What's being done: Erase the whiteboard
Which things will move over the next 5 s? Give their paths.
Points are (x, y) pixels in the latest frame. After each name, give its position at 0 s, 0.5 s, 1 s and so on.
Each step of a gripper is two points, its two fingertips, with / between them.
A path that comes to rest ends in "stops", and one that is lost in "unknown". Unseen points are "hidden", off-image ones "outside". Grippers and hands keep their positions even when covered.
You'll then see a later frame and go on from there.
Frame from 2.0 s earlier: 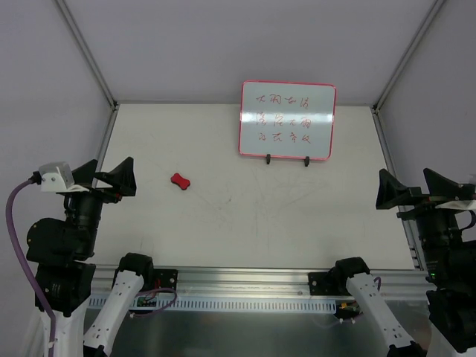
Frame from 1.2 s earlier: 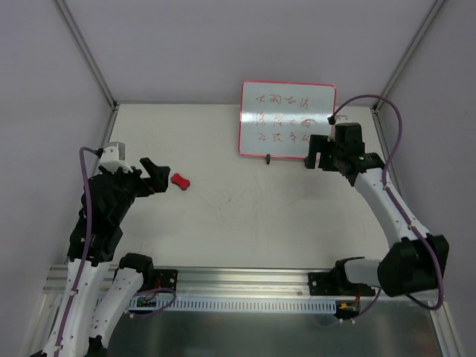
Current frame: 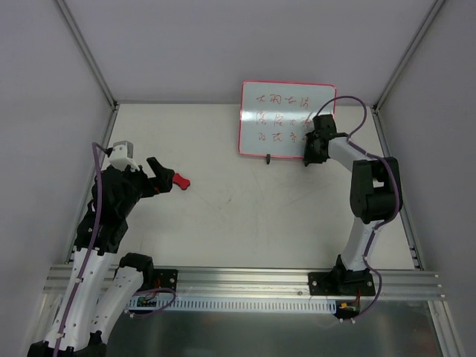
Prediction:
red-framed whiteboard: (287, 120) (286, 130) (285, 141) (272, 158) stops
red bone-shaped eraser: (181, 181) (181, 181) (181, 181) (181, 181) (181, 181) (181, 181) (181, 181) (181, 181) (181, 181) (196, 164) (225, 130)
robot's left gripper: (147, 174)/(173, 170) (152, 175)/(178, 171) (154, 176)/(178, 171) (154, 177)/(178, 170) (156, 181)/(180, 172) (166, 183)/(186, 169) (171, 182)/(184, 172) (173, 183)/(183, 176) (175, 182)/(181, 177) (185, 168)/(192, 165) (223, 117)/(229, 118)
robot's right gripper: (305, 160)/(309, 161) (302, 166)/(305, 167) (289, 188)/(291, 189) (271, 208)/(274, 209) (263, 206)/(288, 213) (298, 186)/(326, 188) (303, 196)/(331, 197) (305, 197)/(333, 199) (306, 198)/(333, 201) (312, 195)/(340, 198) (325, 167)/(350, 173)

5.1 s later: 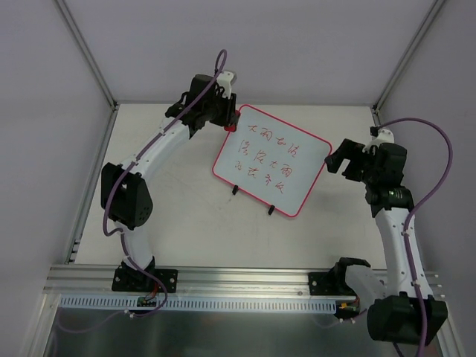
red bone-shaped eraser: (233, 121) (241, 122) (242, 122) (244, 123) (246, 124) (257, 129) (277, 139) (282, 144) hidden hidden hidden
robot's left gripper: (231, 116)/(237, 118) (241, 117)/(246, 120) (242, 117)/(247, 120) (243, 118)/(248, 121) (245, 120)/(250, 123) (249, 121)/(254, 124) (289, 143)/(293, 148) (279, 138)/(284, 142) (265, 130)/(270, 133) (305, 158)/(309, 163) (265, 145)/(270, 148)
robot's right gripper: (327, 158)/(351, 165) (324, 150)/(340, 151) (323, 149)/(328, 149) (320, 151)/(322, 151) (320, 152)/(320, 152) stops

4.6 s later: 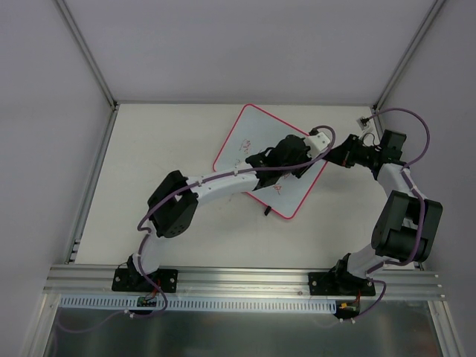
red bone-shaped eraser: hidden hidden (233, 137) (281, 163) (269, 160) (243, 148) (271, 168) (295, 185) (250, 153) (251, 157) (251, 161)
robot's left gripper: (304, 159)/(308, 164) (250, 139)/(255, 142) (232, 134)/(237, 136) (290, 158)/(295, 161) (270, 156)/(275, 159) (235, 143)/(240, 144) (280, 157)/(285, 159) (297, 186)/(302, 189) (243, 149)/(249, 149) (239, 150)/(245, 150) (274, 169)/(279, 171)

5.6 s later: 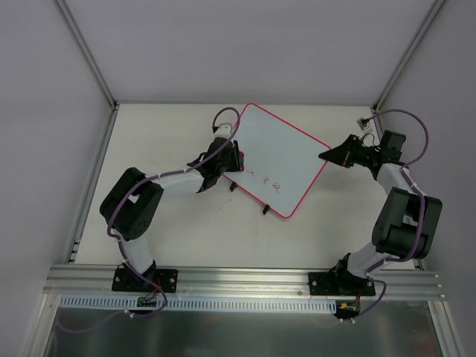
red bone-shaped eraser: (239, 161) (236, 163) (268, 180) (268, 185) (247, 175) (265, 181) (266, 180) (213, 163) (174, 161) (170, 165) (170, 165)
robot's left gripper: (235, 159)/(240, 159) (226, 160)/(231, 160) (281, 180)/(286, 182) (265, 186)/(270, 187) (240, 170)/(245, 170) (261, 174)/(266, 175) (269, 179)/(274, 182) (211, 157)/(217, 157) (169, 158)/(175, 157) (160, 164)/(176, 161) (154, 157)/(177, 152)

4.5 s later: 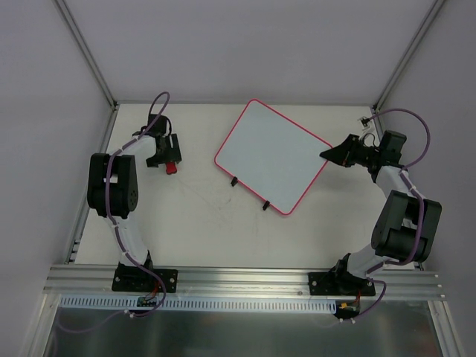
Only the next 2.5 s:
robot's left gripper: (159, 165)/(177, 161) (154, 156)/(177, 151) (149, 145)/(174, 139) (115, 92)/(148, 87) (33, 86)/(84, 82) (28, 90)/(80, 86)
robot's right gripper: (321, 154)/(323, 154) (318, 159)/(324, 159) (328, 156)/(348, 156) (384, 108)/(422, 111) (411, 96)/(464, 98) (419, 98)/(475, 101)

